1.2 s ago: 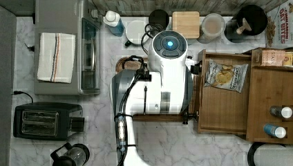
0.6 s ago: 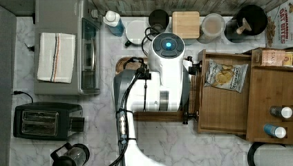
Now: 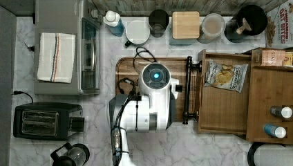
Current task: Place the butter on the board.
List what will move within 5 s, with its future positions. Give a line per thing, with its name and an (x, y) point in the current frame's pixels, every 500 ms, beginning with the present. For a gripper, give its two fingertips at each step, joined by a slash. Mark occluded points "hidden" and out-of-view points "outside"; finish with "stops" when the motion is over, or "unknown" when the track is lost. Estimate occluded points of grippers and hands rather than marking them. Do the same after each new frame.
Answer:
gripper: (151, 95)/(148, 92) (140, 109)/(137, 106) (132, 109)/(129, 106) (129, 102)/(127, 100) (131, 105)/(128, 101) (135, 107)/(125, 93) stops

